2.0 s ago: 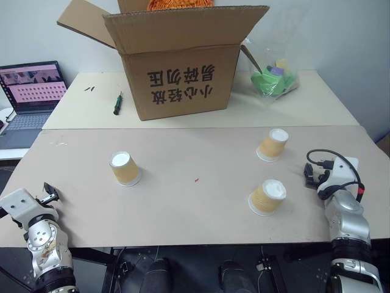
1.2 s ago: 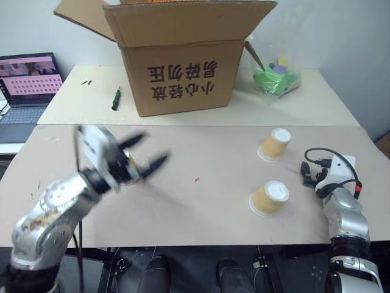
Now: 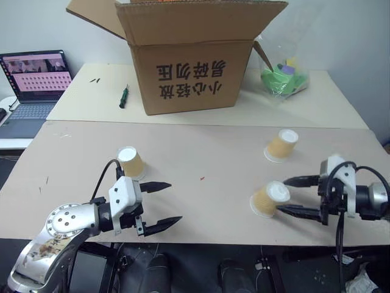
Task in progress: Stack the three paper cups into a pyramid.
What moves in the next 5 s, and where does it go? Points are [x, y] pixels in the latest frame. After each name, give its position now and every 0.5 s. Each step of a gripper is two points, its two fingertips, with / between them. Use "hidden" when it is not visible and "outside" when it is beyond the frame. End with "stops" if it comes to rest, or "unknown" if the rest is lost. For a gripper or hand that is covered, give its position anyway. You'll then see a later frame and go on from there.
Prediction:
tan paper cup: [270, 198] [270, 198] [243, 187] [216, 175] [196, 163] [192, 161] stops
tan paper cup: [278, 145] [278, 145] [278, 145] [278, 145] [278, 145] [278, 145] [278, 145] [279, 145] [278, 139] [259, 125] [217, 152]
left gripper: [172, 185]/[182, 217] [171, 182]/[182, 213] [171, 179]/[183, 210] [171, 176]/[184, 206] [170, 176]/[183, 205] [170, 176]/[184, 205] [171, 175]/[185, 204] [170, 173]/[184, 202] [169, 173]/[183, 201] stops
right gripper: [283, 183]/[275, 207] [273, 175]/[263, 195] [246, 168]/[235, 188] [219, 160]/[207, 180] [203, 149]/[191, 170] [219, 138]/[211, 161] [257, 138]/[245, 157] [290, 135]/[271, 146] [287, 121]/[269, 127] [264, 109]/[247, 115] [217, 132]/[204, 153]

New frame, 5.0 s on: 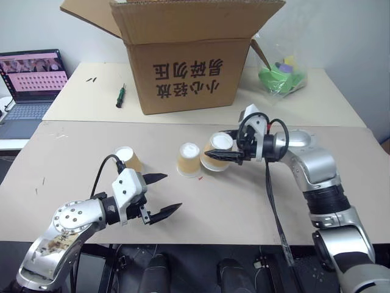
tan paper cup: [190, 160] [177, 161] [171, 157] stops
tan paper cup: [217, 152] [202, 164] [197, 160] stops
tan paper cup: [129, 164] [129, 164] [129, 164] [129, 164] [129, 164] [129, 164] [130, 164] [132, 162] [154, 150] [178, 134] [198, 122]
left gripper: [168, 175]/[182, 203] [167, 173]/[182, 201] [166, 173]/[182, 200] [166, 174]/[182, 201] [134, 183]/[156, 202] [109, 171]/[133, 185] [121, 151]/[143, 166] [126, 144]/[147, 158] [149, 131]/[165, 145] [175, 112]/[190, 129] [197, 100]/[210, 119]
right gripper: [217, 132]/[204, 153] [201, 145]/[190, 165] [196, 143]/[184, 162] [199, 142]/[190, 163] [220, 126]/[213, 153] [221, 136]/[211, 164] [227, 141]/[216, 168] [230, 145]/[219, 172] [233, 144]/[221, 169] [237, 143]/[224, 167] [240, 142]/[225, 165]

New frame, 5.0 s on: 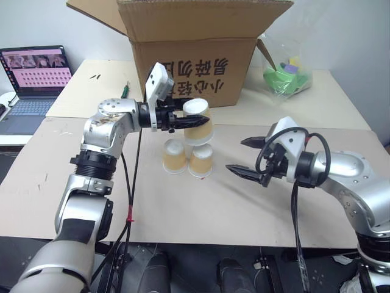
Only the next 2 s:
tan paper cup: [198, 122] [193, 131] [191, 134] stops
left gripper: [197, 100]/[210, 119] [193, 109]/[205, 129] [194, 108]/[205, 130] [151, 85]/[172, 98] [108, 101]/[134, 104]
right gripper: [240, 142]/[225, 165] [241, 143]/[226, 167] [242, 141]/[227, 165] [246, 138]/[230, 160] [260, 136]/[242, 153]

